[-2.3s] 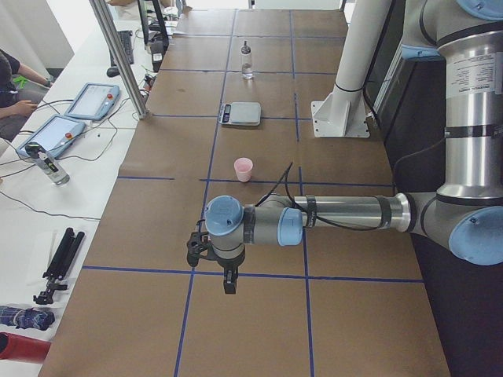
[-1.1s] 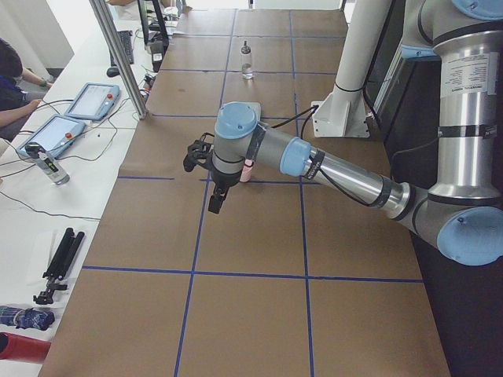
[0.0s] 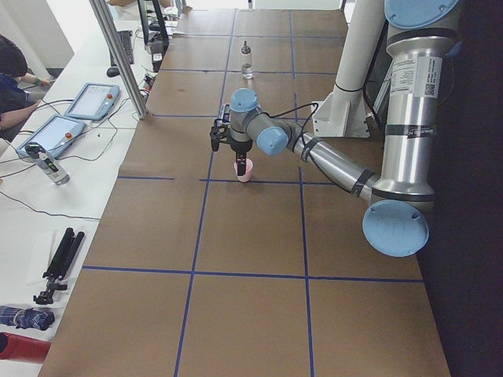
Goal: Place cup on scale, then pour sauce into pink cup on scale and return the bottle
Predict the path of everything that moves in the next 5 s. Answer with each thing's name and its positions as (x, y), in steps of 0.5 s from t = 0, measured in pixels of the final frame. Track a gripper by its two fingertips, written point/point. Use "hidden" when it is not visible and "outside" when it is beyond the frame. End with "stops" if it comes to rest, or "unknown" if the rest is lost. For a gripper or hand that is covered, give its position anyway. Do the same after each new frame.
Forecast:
pink cup: (244, 170) (244, 170) (244, 170) (244, 170) (242, 170) (238, 142) (234, 111) (238, 102) (241, 103) stops
robot's left gripper: (240, 175)/(239, 156) (245, 177)/(242, 160) (247, 180)/(243, 164) (245, 183)/(243, 169) (244, 175)/(244, 175) (245, 153)/(245, 153) (238, 116)/(238, 115) (241, 105)/(241, 105) (245, 107)/(245, 106) stops

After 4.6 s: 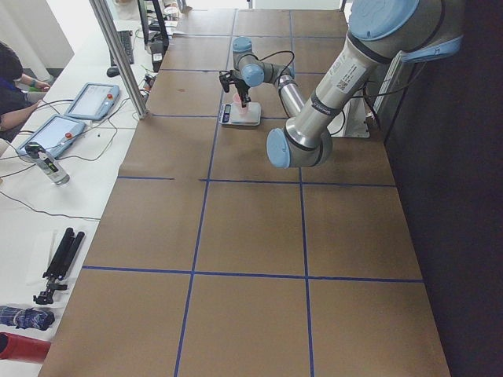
robot's left gripper: (245, 107)/(244, 107) (246, 110)/(242, 102) (238, 106)/(234, 93) (231, 109)/(230, 95) (222, 113)/(223, 98) (218, 125)/(223, 110) (214, 140)/(223, 125) (212, 146)/(223, 132) (209, 148)/(221, 135) stops
robot's right gripper: (249, 4)/outside (249, 4)/outside outside (251, 9)/(253, 4) (259, 32)/(261, 27) (268, 52)/(269, 45) (266, 56)/(267, 48) (261, 61)/(261, 53) (259, 60)/(259, 51) (256, 64)/(256, 55) (255, 66)/(255, 57)

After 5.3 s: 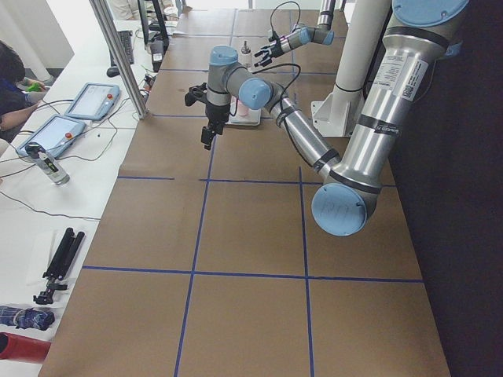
clear glass sauce bottle: (247, 62) (247, 62) (247, 62) (247, 62) (247, 62) (246, 61) (245, 58) (242, 53) (239, 48) (237, 46) (235, 45)
robot's left gripper: (208, 149)/(219, 136) (207, 149)/(219, 135) (207, 149)/(218, 135) (207, 148)/(219, 134) (207, 148)/(219, 134) (207, 148)/(218, 134) (207, 148)/(218, 134) (206, 149)/(218, 135) (201, 153)/(214, 140) (192, 170)/(208, 157) (176, 207)/(196, 193)
robot's right gripper: (255, 67)/(255, 58) (252, 66)/(253, 57) (250, 68)/(250, 59) (247, 68)/(248, 58) (245, 69)/(246, 59) (243, 69)/(243, 61) (240, 64)/(240, 57) (238, 59)/(237, 50) (236, 56)/(234, 46) (233, 56)/(231, 44) (230, 55)/(228, 43)

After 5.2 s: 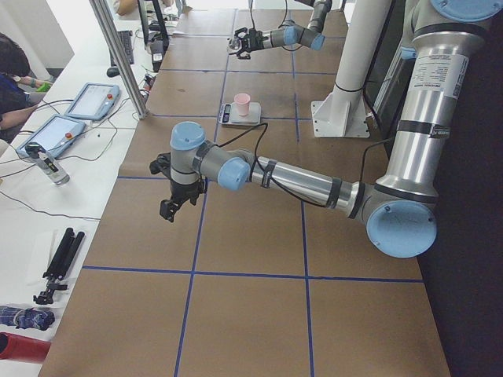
clear glass sauce bottle: (234, 45) (234, 52) (234, 59) (234, 63) stops
robot's left gripper: (172, 219)/(193, 204) (170, 241)/(191, 224) (168, 245)/(189, 228) (168, 250)/(189, 232) (167, 255)/(188, 236) stops
robot's right gripper: (230, 55)/(228, 42) (230, 57)/(228, 44) (229, 66)/(228, 53) (229, 70)/(228, 58) stops

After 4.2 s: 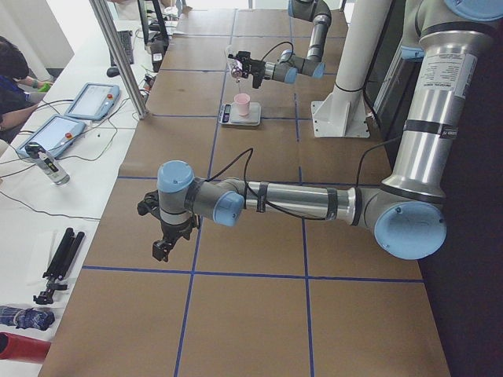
clear glass sauce bottle: (234, 65) (234, 65) (234, 65) (234, 65) (234, 65) (234, 64) (234, 60) (236, 58) (238, 56) (239, 54) (240, 51)
robot's left gripper: (166, 259)/(186, 239) (165, 258)/(186, 239) (165, 258)/(186, 239) (165, 258)/(186, 239) (165, 257)/(185, 238) (165, 257)/(185, 238) (164, 257)/(185, 238) (162, 256)/(183, 236) (162, 252)/(183, 233) stops
robot's right gripper: (229, 68)/(228, 58) (229, 68)/(228, 58) (228, 68)/(229, 58) (228, 68)/(228, 58) (228, 68)/(228, 57) (228, 69)/(228, 57) (229, 66)/(228, 53) (231, 67)/(230, 54) (234, 66)/(232, 55) (237, 61)/(237, 53) (237, 57)/(239, 51)

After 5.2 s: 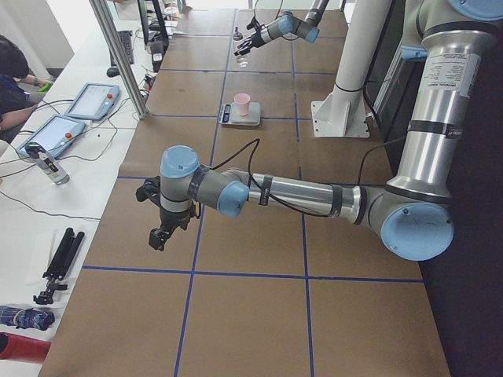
clear glass sauce bottle: (240, 50) (240, 52) (241, 54) (241, 55) (242, 57) stops

